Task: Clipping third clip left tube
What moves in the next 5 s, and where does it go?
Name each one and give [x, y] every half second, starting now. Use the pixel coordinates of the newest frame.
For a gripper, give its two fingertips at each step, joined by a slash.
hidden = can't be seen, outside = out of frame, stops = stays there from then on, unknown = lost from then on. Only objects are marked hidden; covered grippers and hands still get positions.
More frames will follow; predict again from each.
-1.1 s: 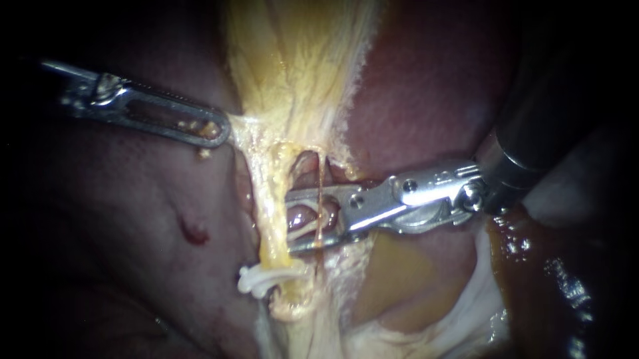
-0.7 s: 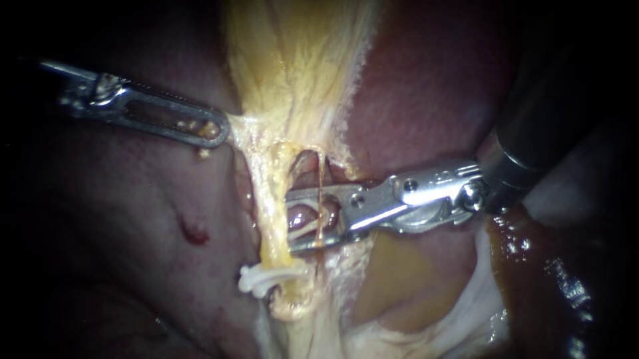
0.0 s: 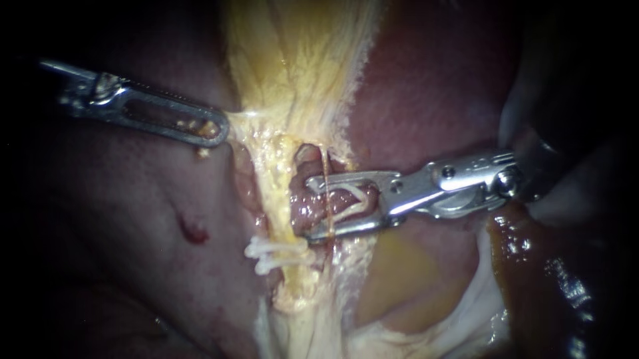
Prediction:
white surgical clip: [338, 204] [359, 200] [379, 195] [360, 207] [341, 218] [335, 216] [332, 211] [308, 216] [270, 232] [260, 230] [260, 227]
yellowish duct: [282, 217] [282, 217] [282, 217] [282, 217] [282, 217] [282, 217] [282, 217] [281, 217] [272, 217] stops
right gripper: [307, 182]/[305, 237] [325, 178]/[324, 233] [343, 173]/[343, 228] [324, 184]/[325, 241] [305, 196]/[306, 254] [300, 195]/[300, 252] [297, 190]/[298, 247] [275, 194]/[275, 250] [235, 213]/[238, 267] [223, 212]/[227, 265] [221, 208]/[225, 262]

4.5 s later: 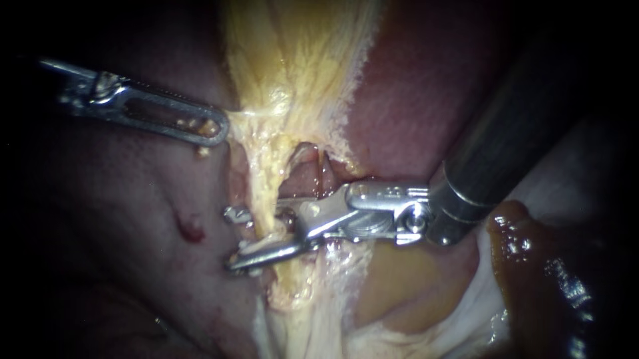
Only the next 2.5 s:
right gripper: [223, 212]/[227, 265] [221, 208]/[225, 262] [220, 203]/[223, 260] [218, 201]/[221, 257] [215, 206]/[218, 253] [211, 212]/[215, 249]

